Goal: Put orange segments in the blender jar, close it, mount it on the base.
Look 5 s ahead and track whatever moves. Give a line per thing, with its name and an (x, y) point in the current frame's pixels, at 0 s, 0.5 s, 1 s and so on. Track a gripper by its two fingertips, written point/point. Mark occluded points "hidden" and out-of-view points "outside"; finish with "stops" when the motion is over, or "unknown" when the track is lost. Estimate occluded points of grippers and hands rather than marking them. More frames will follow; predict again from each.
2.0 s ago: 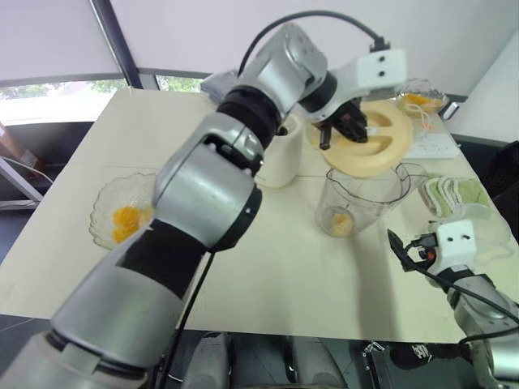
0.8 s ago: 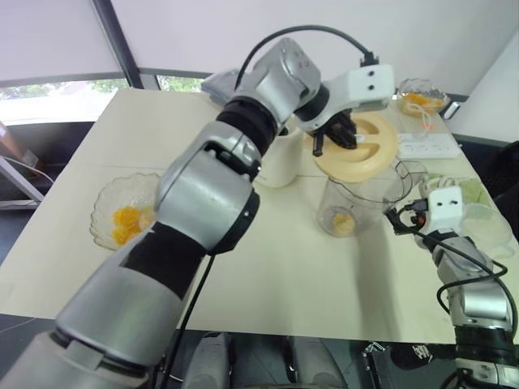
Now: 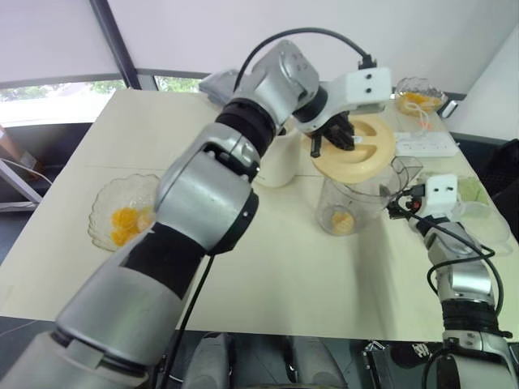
yellow blender lid: (351, 148) (350, 149) (353, 152) (348, 156) (339, 164) (329, 172) (326, 174) (327, 173) (330, 173) (331, 172) (324, 172)
clear blender jar: (361, 190) (362, 185) (342, 189) (333, 187) (330, 188) (329, 189) (328, 190) (329, 190) (330, 190) (332, 190) (325, 190)
peeled orange piece: (342, 222) (348, 218) (322, 220) (314, 218) (312, 220) (312, 223) (313, 224) (314, 224) (315, 224) (317, 226) (311, 225)
left gripper: (352, 138)/(353, 150) (350, 139)/(351, 151) (354, 143)/(355, 156) (349, 149)/(350, 160) (341, 156)/(341, 168) (331, 163)/(331, 176) (328, 165)/(328, 178) (329, 163)/(330, 174) (331, 161)/(334, 172) (332, 160)/(335, 172) (320, 145)/(326, 174)
right gripper: (380, 186)/(403, 183) (398, 183)/(406, 178) (376, 195)/(387, 194) (367, 192)/(379, 190) (363, 192)/(376, 190) (362, 193)/(374, 191) (361, 193)/(374, 191) (361, 192)/(374, 191) (363, 191)/(376, 191) (364, 191)/(377, 190) (358, 191)/(372, 190)

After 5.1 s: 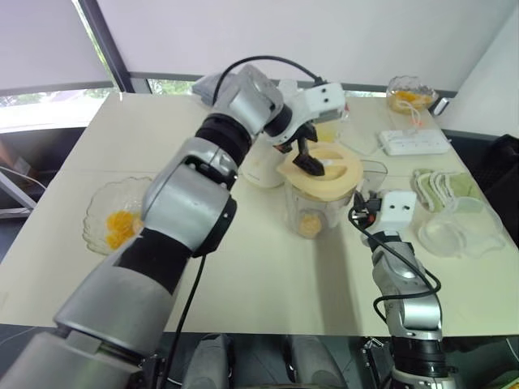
yellow blender lid: (322, 172) (329, 165) (336, 157) (354, 139) (344, 78) (335, 18) (307, 20) (285, 23) (264, 27) (269, 29) (274, 41)
clear blender jar: (324, 190) (330, 183) (336, 176) (352, 158) (343, 110) (334, 62) (307, 63) (287, 67) (267, 71) (272, 73) (275, 82)
peeled orange piece: (310, 225) (314, 219) (317, 213) (328, 198) (322, 155) (316, 112) (292, 111) (274, 113) (256, 115) (264, 117) (265, 122)
left gripper: (316, 141)/(324, 174) (284, 138)/(297, 164) (252, 134)/(270, 153) (220, 157)/(241, 170) (224, 169)/(249, 184) (228, 181)/(258, 197) (222, 184)/(253, 200) (218, 185)/(249, 201) stops
right gripper: (357, 190)/(371, 190) (363, 186)/(377, 186) (370, 182)/(383, 181) (387, 167)/(401, 166) (380, 113)/(392, 112) (373, 60)/(384, 58) (344, 60)/(355, 58) (322, 64)/(332, 62) (299, 68)/(310, 66) (307, 69)/(317, 67) (309, 80)/(319, 79)

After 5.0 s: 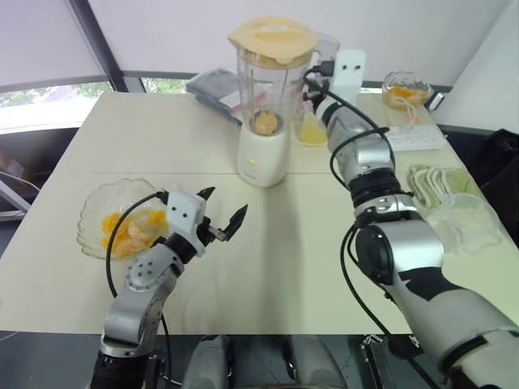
left gripper: (216, 187)/(248, 204) (217, 186)/(249, 203) (217, 185)/(250, 202) (221, 185)/(254, 203) (223, 185)/(255, 203) (225, 187)/(255, 205) stops
right gripper: (309, 80)/(319, 79) (309, 80)/(319, 79) (307, 76)/(316, 75) (302, 88)/(321, 84) (307, 112)/(339, 107) (329, 134)/(364, 128) (319, 125)/(353, 118) (311, 97)/(343, 93) (307, 88)/(333, 85) (309, 83)/(321, 81) (309, 87)/(320, 85)

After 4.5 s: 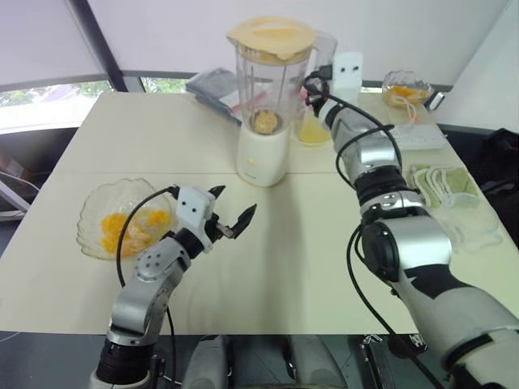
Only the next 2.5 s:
right gripper: (309, 83)/(321, 81) (309, 87)/(320, 85) (309, 90)/(319, 88) (309, 93)/(319, 91) (308, 92)/(319, 90) (319, 112)/(338, 109)

